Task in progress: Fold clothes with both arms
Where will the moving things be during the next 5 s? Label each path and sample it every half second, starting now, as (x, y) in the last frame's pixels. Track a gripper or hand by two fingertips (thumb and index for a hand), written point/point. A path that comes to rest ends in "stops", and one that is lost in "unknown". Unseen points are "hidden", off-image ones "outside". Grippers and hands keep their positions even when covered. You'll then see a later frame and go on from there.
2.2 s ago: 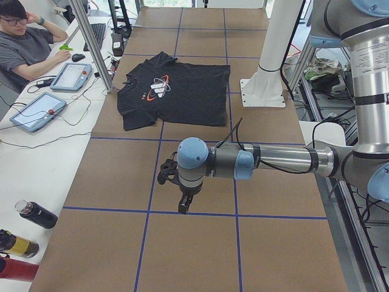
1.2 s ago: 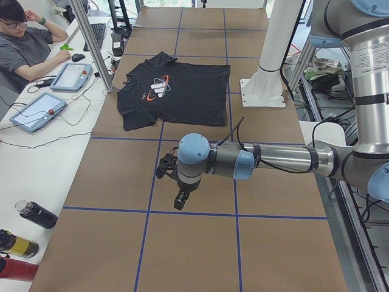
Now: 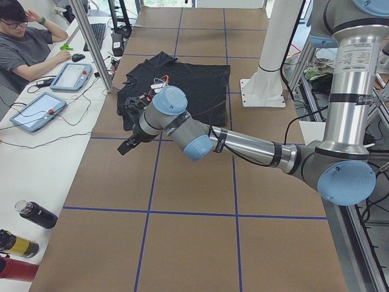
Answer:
hand on the right: (27, 18)/(24, 12) (26, 17)/(23, 12) (27, 18)/(23, 13) (39, 32)/(35, 31) (51, 47)/(47, 50) (56, 52)/(52, 58) stops
robot's left gripper: (123, 152)/(141, 139) (129, 144)/(145, 132) stops
robot's right gripper: (186, 4)/outside (173, 15)/(171, 10) (164, 40)/(164, 35) (161, 51)/(162, 47) (162, 53)/(162, 49) (162, 53)/(162, 51) (161, 52)/(161, 52) (156, 50)/(156, 50) (150, 58)/(150, 58) (150, 67)/(150, 67) (152, 71)/(152, 71)

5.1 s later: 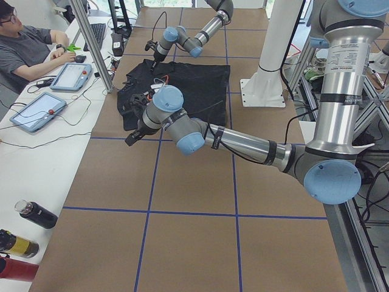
robot's left gripper: (131, 143)/(147, 131) (125, 131)/(140, 119) (125, 116)/(135, 104) (124, 116)/(129, 103) (119, 123)/(122, 111) (122, 128)/(125, 119) (124, 131)/(126, 124) (125, 131)/(126, 126) (126, 131)/(127, 127) (127, 129)/(127, 128) (126, 120)/(126, 120)
robot's right gripper: (151, 71)/(152, 71) (148, 64)/(151, 59) (156, 40)/(158, 34) (166, 16)/(166, 11) (172, 9)/(171, 4) stops

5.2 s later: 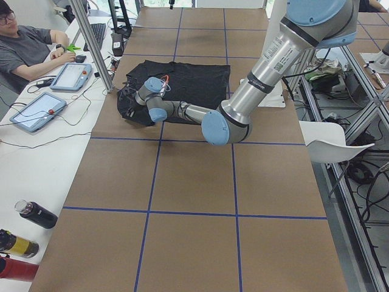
robot's left gripper: (127, 115)/(127, 115) (133, 101)/(133, 101) (139, 92)/(139, 92) (142, 93)/(143, 90) (146, 92)/(149, 82) (163, 91)/(169, 80) (179, 98)/(186, 86) (195, 108)/(200, 96) (207, 118)/(211, 106) (214, 124)/(217, 112) (220, 125)/(222, 115)
robot's right gripper: (171, 9)/(170, 4) (171, 9)/(170, 5) (171, 10)/(170, 5) (171, 10)/(170, 5) (171, 11)/(171, 6) (179, 17)/(179, 13) (195, 26)/(196, 22) (208, 40)/(210, 35) (215, 48)/(216, 43) stops

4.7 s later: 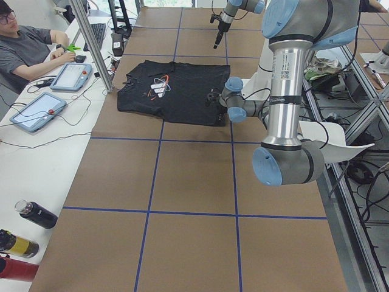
robot's left gripper: (215, 124)/(219, 113) (222, 124)/(224, 116) (224, 125)/(225, 116) (224, 126)/(225, 118) (224, 125)/(225, 120) (224, 122)/(224, 122) (223, 119)/(223, 119) (222, 119)/(222, 119) (221, 118)/(221, 118) stops
robot's right gripper: (214, 48)/(216, 43) (214, 48)/(216, 43) (214, 48)/(215, 43) (214, 48)/(215, 43) (214, 48)/(215, 43) (214, 49)/(215, 44) (214, 51)/(216, 46) (218, 56)/(220, 52) (222, 63)/(225, 59) (226, 66)/(228, 63) (228, 67)/(229, 64)

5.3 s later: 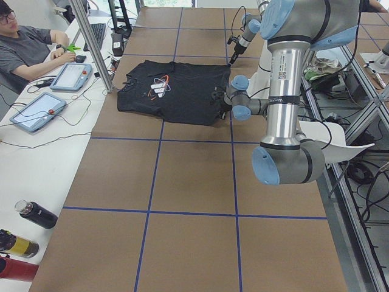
black printed t-shirt: (176, 92) (176, 92) (176, 92) (175, 91) (174, 86) (179, 85) (192, 89) (189, 93) (187, 96) (184, 97) (183, 96)
hand on the left: (70, 52)/(75, 55) (70, 52)/(75, 55) (70, 52)/(75, 55) (70, 52)/(75, 55) (69, 52)/(74, 55) (66, 48)/(70, 52) (57, 39)/(62, 44) (52, 36)/(57, 41) (47, 33)/(53, 37) stops
hand on the right: (55, 52)/(51, 58) (55, 52)/(51, 58) (55, 52)/(51, 58) (55, 51)/(51, 57) (52, 48)/(49, 53) (45, 41)/(43, 47) (35, 33)/(34, 40) (38, 38)/(39, 45) (41, 43)/(43, 51) (42, 42)/(46, 51) (43, 42)/(47, 50)
robot's left gripper: (219, 117)/(219, 117) (219, 117)/(219, 117) (219, 117)/(219, 117) (220, 115)/(220, 115) (220, 99)/(220, 98) (230, 78)/(230, 78) (251, 68)/(251, 68) (232, 77)/(232, 77) (199, 83)/(199, 83) (177, 91)/(177, 91) (159, 98)/(159, 97)
robot's right gripper: (228, 67)/(229, 65) (228, 67)/(229, 65) (229, 67)/(229, 66) (226, 64)/(226, 64) (215, 50)/(215, 50) (225, 41)/(225, 41) (242, 39)/(242, 39) (223, 37)/(223, 37) (198, 40)/(198, 40) (184, 42)/(184, 42) (172, 47)/(172, 47)

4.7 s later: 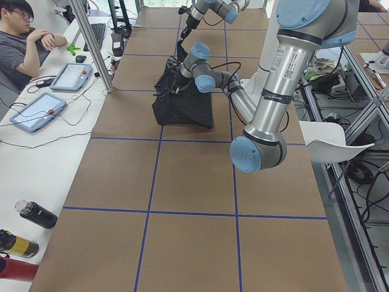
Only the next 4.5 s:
black printed t-shirt: (184, 97) (183, 96) (182, 95) (180, 94) (179, 94) (178, 96) stops
robot's left gripper: (171, 95)/(171, 94) (155, 100)/(155, 100) (151, 110)/(151, 110) (150, 115)/(150, 115) (148, 114)/(148, 113) (146, 113)/(149, 109) (159, 116)/(168, 105) (185, 125)/(191, 112) (199, 128)/(203, 115) (202, 122)/(203, 119)
robot's right gripper: (180, 43)/(180, 43) (170, 48)/(170, 48) (167, 51)/(167, 51) (166, 53)/(166, 53) (166, 54)/(166, 53) (164, 53)/(166, 50) (168, 45)/(171, 39) (171, 45)/(174, 39) stops

